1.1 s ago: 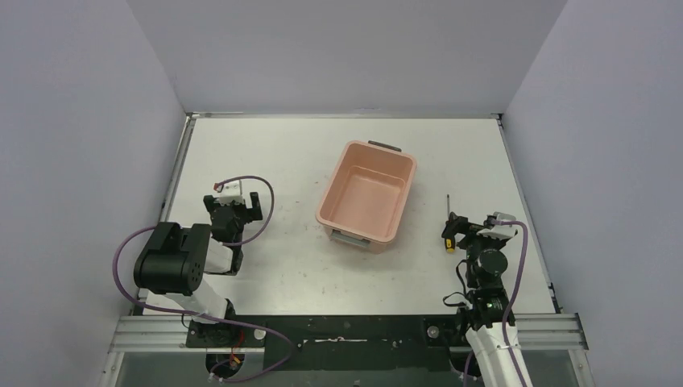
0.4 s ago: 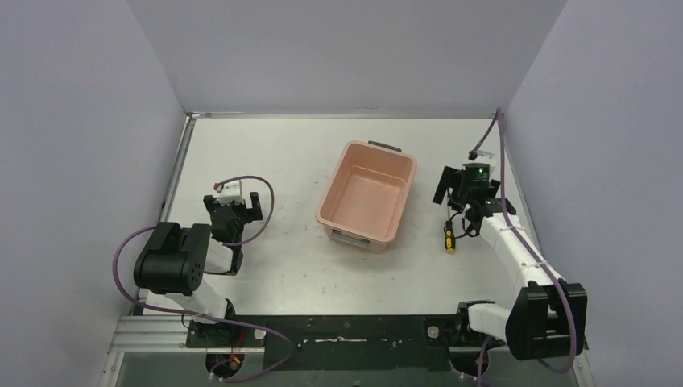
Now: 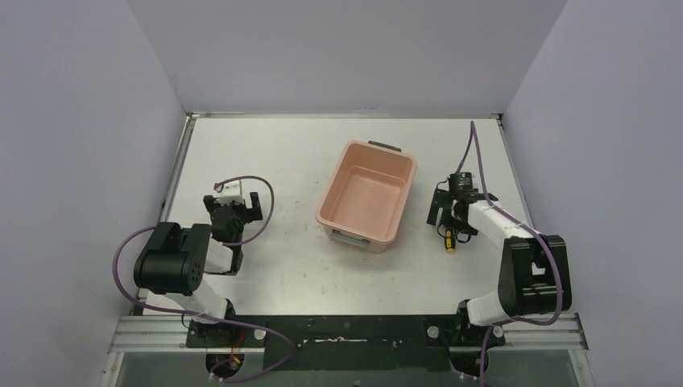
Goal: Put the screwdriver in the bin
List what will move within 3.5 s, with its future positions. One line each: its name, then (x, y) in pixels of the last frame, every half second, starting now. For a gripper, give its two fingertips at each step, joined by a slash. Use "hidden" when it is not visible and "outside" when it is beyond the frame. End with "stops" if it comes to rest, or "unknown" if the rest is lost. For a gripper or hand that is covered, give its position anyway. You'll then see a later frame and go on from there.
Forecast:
screwdriver with yellow and black handle: (449, 224) (448, 210) (413, 150) (375, 171) (371, 202) (372, 212) stops
right gripper: (431, 222)/(473, 228) (442, 214)/(458, 217) (406, 168)/(414, 172) (366, 184)/(382, 187) (356, 209)/(386, 211) (371, 197)/(419, 200) (430, 193)/(488, 196) (443, 229)/(497, 234)

